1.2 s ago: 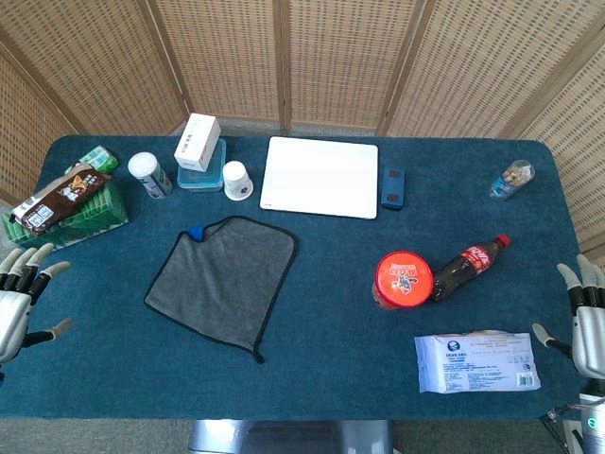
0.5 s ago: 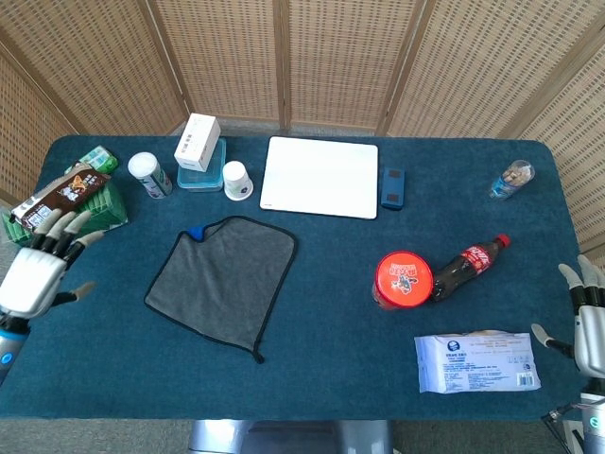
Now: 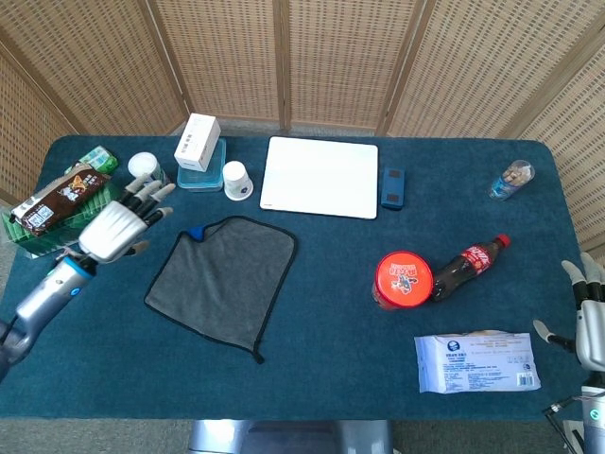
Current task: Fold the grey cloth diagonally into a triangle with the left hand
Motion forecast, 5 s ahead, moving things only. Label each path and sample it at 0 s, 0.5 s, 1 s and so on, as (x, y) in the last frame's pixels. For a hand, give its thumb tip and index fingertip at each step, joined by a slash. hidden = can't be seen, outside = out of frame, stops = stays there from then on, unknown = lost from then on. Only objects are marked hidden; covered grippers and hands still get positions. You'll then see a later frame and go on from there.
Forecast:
grey and blue cloth: (225, 281) (225, 281) (225, 281) (225, 281) (225, 281) (226, 281) (226, 282) (227, 284) (228, 287) (230, 293) (230, 297)
left hand: (147, 244)/(172, 210) (201, 236)/(214, 219) (209, 233)/(221, 220) (212, 232)/(221, 224) (216, 230)/(223, 224) (219, 229)/(226, 222) (221, 229)/(228, 222) (227, 242)/(234, 235) (235, 264)/(241, 256) (237, 292)/(244, 285) (241, 323)/(249, 319)
right hand: (535, 322)/(562, 262) (540, 322)/(570, 263) (540, 321)/(570, 262) (540, 321)/(570, 263) (538, 322)/(568, 264) (535, 323)/(565, 264) (532, 325)/(561, 264) (527, 326)/(555, 266) (523, 327)/(548, 267) (520, 329)/(544, 268) (518, 329)/(541, 268)

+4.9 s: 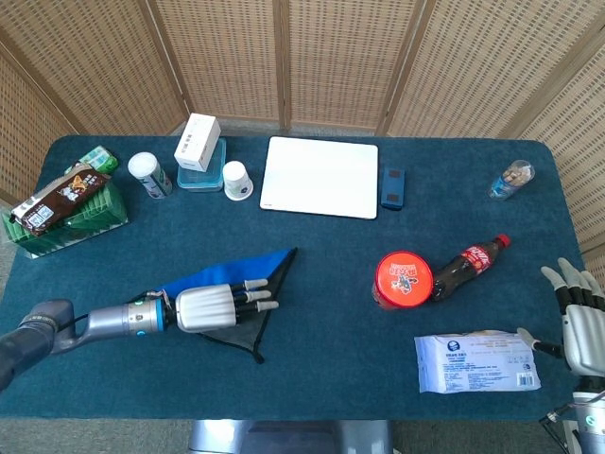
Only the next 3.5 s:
left hand: (240, 319)/(249, 315) (244, 341)/(253, 337) (248, 350)/(256, 345) (251, 349)/(278, 341) (251, 327)/(283, 316) (199, 297)/(249, 266) (145, 290)/(172, 236) (89, 328)/(84, 260)
right hand: (518, 329)/(542, 268) (516, 330)/(540, 268) (516, 330)/(539, 269) (515, 331)/(538, 270) (514, 332)/(536, 270) (510, 334)/(530, 272) (512, 333)/(532, 271) (536, 321)/(564, 261)

